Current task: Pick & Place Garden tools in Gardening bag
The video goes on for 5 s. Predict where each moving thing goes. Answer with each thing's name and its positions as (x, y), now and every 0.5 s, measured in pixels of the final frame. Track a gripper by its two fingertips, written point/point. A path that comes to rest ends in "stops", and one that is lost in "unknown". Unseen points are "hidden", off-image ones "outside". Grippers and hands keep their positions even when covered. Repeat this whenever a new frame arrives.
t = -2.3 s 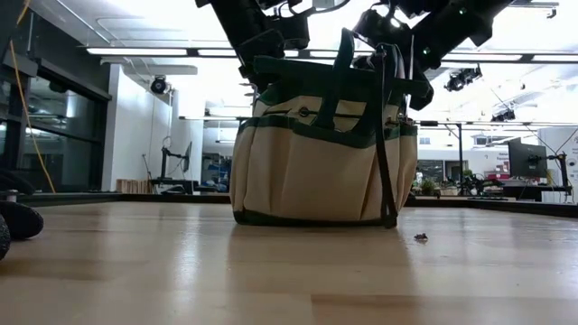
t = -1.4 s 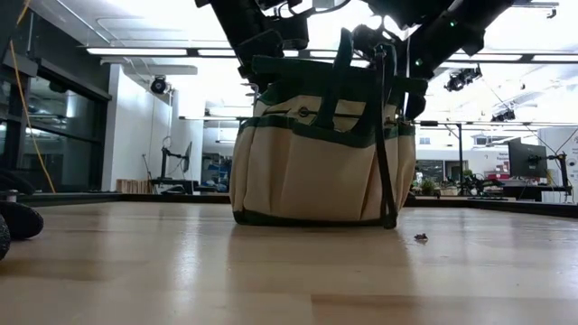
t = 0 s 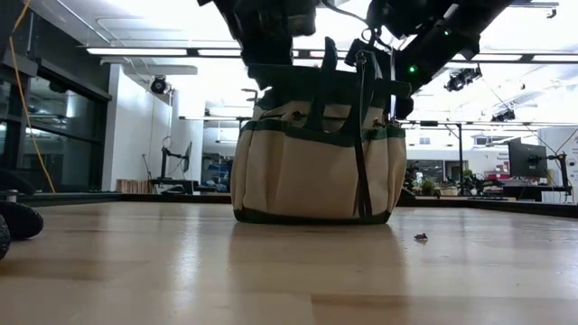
robot's left gripper: (298, 98)/(298, 98) (293, 139)/(293, 139) (293, 138)/(297, 135) (285, 122)/(297, 107) (288, 91)/(296, 78) (303, 72)/(304, 72) (306, 100)/(306, 100) (316, 150)/(316, 150) (312, 133)/(312, 133) (293, 118)/(293, 118) (293, 118)/(293, 118)

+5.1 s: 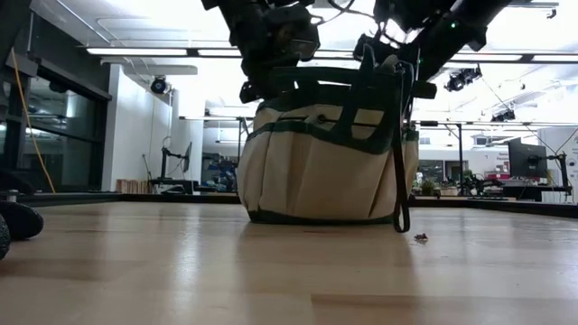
robot's left gripper: (293, 118)/(293, 118) (292, 119)/(292, 119) (289, 113)/(289, 113) (288, 108)/(288, 108) (279, 83)/(279, 83) (230, 56)/(230, 56) (155, 74)/(155, 74) (48, 78)/(48, 78) outside outside outside
robot's right gripper: (346, 132)/(347, 131) (375, 111)/(376, 113) (421, 97)/(420, 105) (429, 71)/(427, 85) (431, 85)/(428, 99) (429, 84)/(427, 98) (431, 89)/(428, 102) stops

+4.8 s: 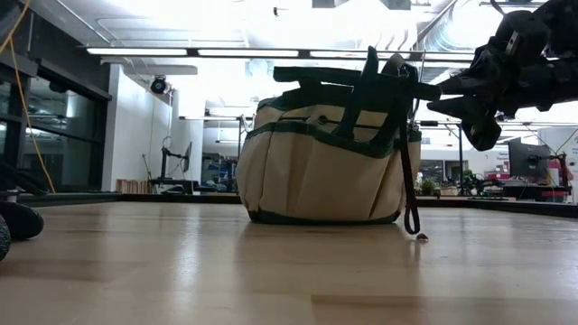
red and black gardening gloves: (11, 227) (11, 227) (11, 227) (9, 226) (8, 224) (9, 225) (42, 218) hidden hidden (297, 7) (312, 32)
robot's left gripper: outside outside outside outside outside outside outside (94, 1)/(94, 1) outside outside (299, 14)/(299, 14)

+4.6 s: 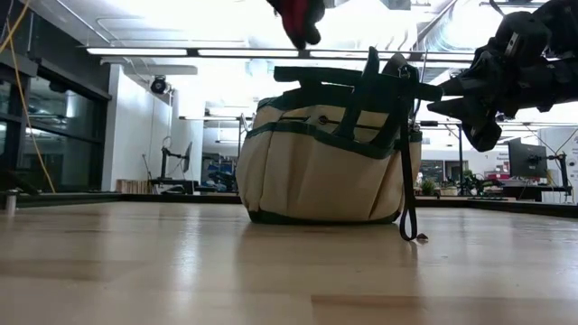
red and black gardening gloves: (297, 7) (316, 38) (317, 71) (315, 84) (308, 96) (303, 97) (304, 95) hidden hidden hidden hidden
small dark debris piece: (423, 237) (423, 237) (423, 237) (425, 238) (437, 241) (458, 246) (451, 245) stops
robot's left gripper: outside (300, 21)/(300, 21) (297, 56)/(297, 56) (288, 93)/(288, 93) (278, 132)/(278, 132) (280, 134)/(280, 134) (280, 127)/(279, 128) (282, 150)/(281, 150) (284, 180)/(283, 180) (272, 199)/(271, 199) (274, 183)/(271, 184)

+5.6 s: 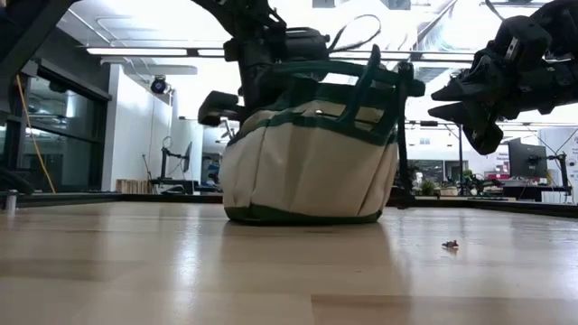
beige and green gardening bag: (313, 150) (316, 155) (318, 161) stops
robot's left gripper: (276, 174)/(273, 174) (276, 177)/(276, 177) (282, 176)/(283, 175) (285, 165)/(288, 163) (282, 151)/(289, 146) (283, 138)/(290, 132) (285, 118)/(290, 111) (297, 63)/(299, 51) (270, 22)/(270, 7) (212, 36)/(206, 18) (180, 49)/(170, 32)

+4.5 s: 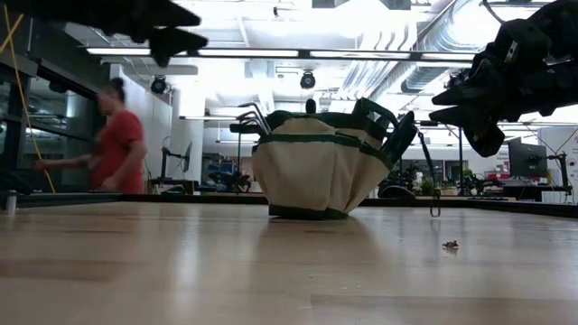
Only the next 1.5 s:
robot's left gripper: (212, 36)/(206, 18) (180, 49)/(170, 32) (164, 70)/(152, 53) (150, 79)/(131, 62)

